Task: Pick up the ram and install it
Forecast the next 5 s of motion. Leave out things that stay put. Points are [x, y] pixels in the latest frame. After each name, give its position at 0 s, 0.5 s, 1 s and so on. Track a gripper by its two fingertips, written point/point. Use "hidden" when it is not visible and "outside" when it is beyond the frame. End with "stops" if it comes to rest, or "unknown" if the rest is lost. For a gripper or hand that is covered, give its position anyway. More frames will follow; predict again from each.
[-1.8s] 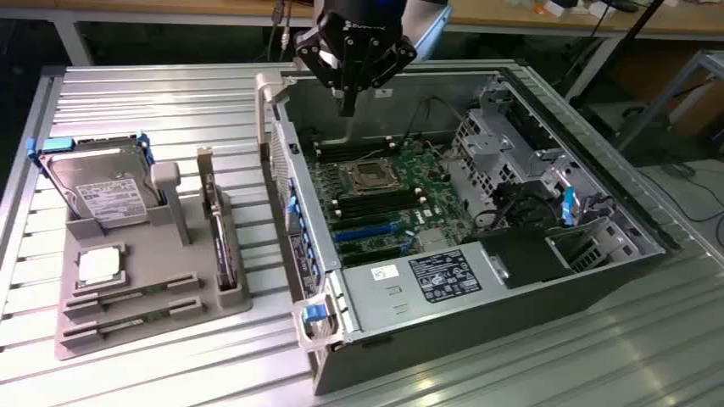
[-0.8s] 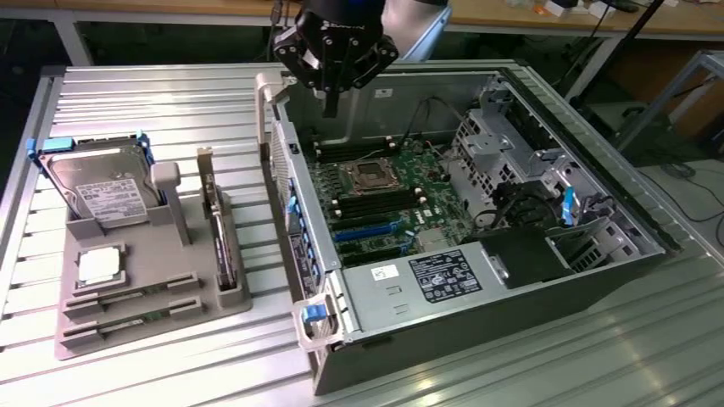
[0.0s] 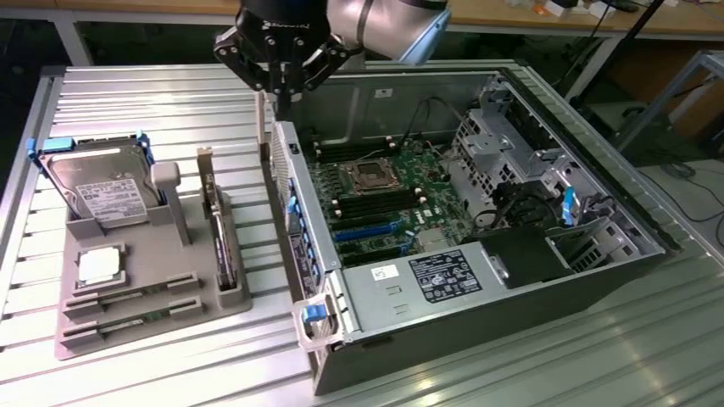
gripper: [290, 110]/[290, 110] [261, 112]/[260, 112] [234, 120]/[233, 120] [215, 128]/[215, 128] [181, 140]/[181, 140] [139, 150]/[138, 150] [100, 159]/[99, 159] [91, 161]/[91, 161] stops

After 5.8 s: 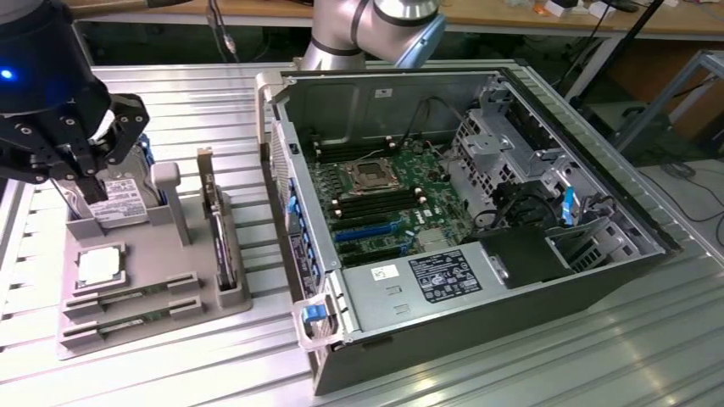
gripper: [97, 176]/[96, 176] [105, 180]/[93, 184] [111, 184]/[90, 191] [114, 188]/[91, 198] [116, 195]/[95, 207] [117, 203]/[99, 217] [118, 210]/[103, 225] [119, 219]/[108, 235] [119, 224]/[112, 240] [120, 231]/[116, 247] [119, 247]/[116, 263]

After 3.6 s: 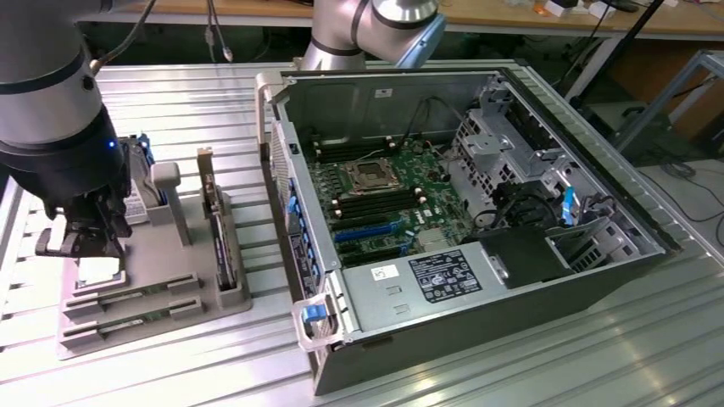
gripper: [119, 220]/[109, 236] [119, 225]/[112, 241] [120, 232]/[117, 248] [119, 251]/[116, 268] [120, 281]/[116, 299] [123, 293]/[119, 311] [126, 294]/[123, 312] [128, 294]/[125, 312] [130, 298]/[128, 315] [132, 300]/[131, 317] [134, 301]/[133, 318]

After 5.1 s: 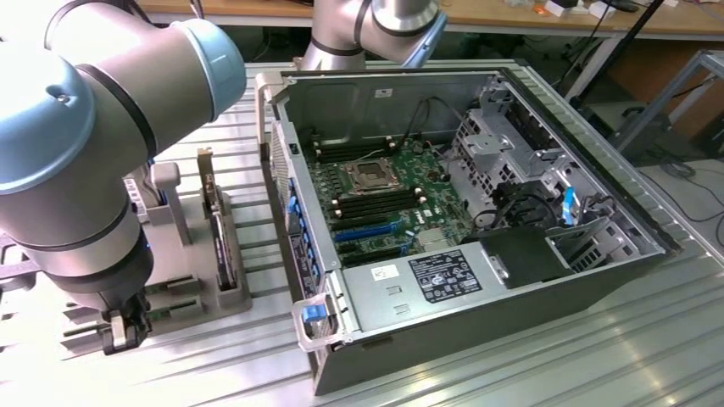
green RAM stick: [131, 319] [131, 319] [131, 319] [131, 319] [131, 319] [131, 318] [126, 313] [120, 304] [109, 294] [96, 280] [85, 267]
gripper: [134, 301]/[133, 318] [135, 300]/[134, 317] [135, 300]/[134, 317] [135, 306]/[135, 311] [135, 307]/[135, 310] [135, 307]/[135, 310] [131, 302]/[131, 305] [123, 290]/[123, 294] [116, 280]/[116, 283] [106, 265]/[106, 269] [94, 248]/[94, 252]

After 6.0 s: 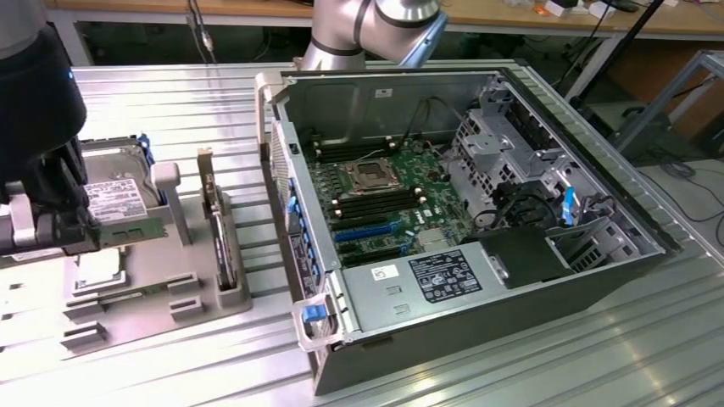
green RAM stick: [69, 244] [114, 236] [155, 230] [191, 225] [240, 217] [290, 205] [337, 190] [369, 176] [389, 163] [399, 151] [410, 139]
gripper: [74, 219]/[73, 223] [95, 217]/[95, 221] [149, 211]/[148, 215] [179, 208]/[179, 212] [229, 203]/[230, 206] [274, 198]/[274, 202] [319, 188]/[320, 191] [357, 174]/[358, 176] [384, 163]/[385, 165] [405, 147]/[406, 149] [414, 135]/[415, 137]

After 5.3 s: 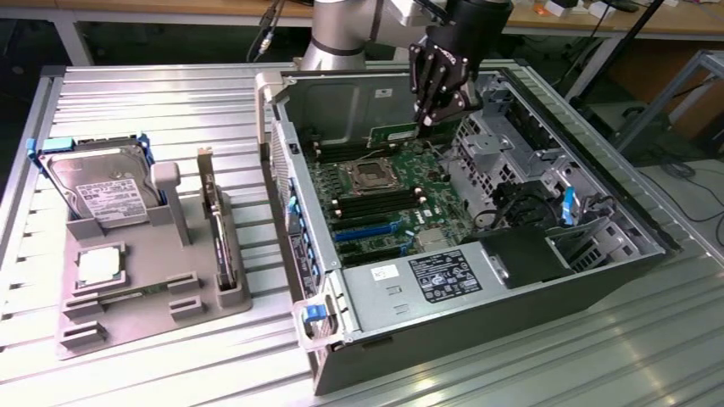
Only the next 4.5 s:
green RAM stick: [416, 131] [414, 130] [414, 130] [414, 130] [414, 130] [410, 141] [406, 151] [403, 161] [398, 169] [393, 175]
gripper: [417, 131]/[418, 133] [417, 131]/[418, 133] [417, 131]/[418, 133] [417, 131]/[418, 133] [417, 131]/[418, 133] [415, 138]/[416, 140] [411, 150]/[412, 152] [408, 161]/[409, 163] [405, 168]/[406, 171] [398, 176]/[399, 178]

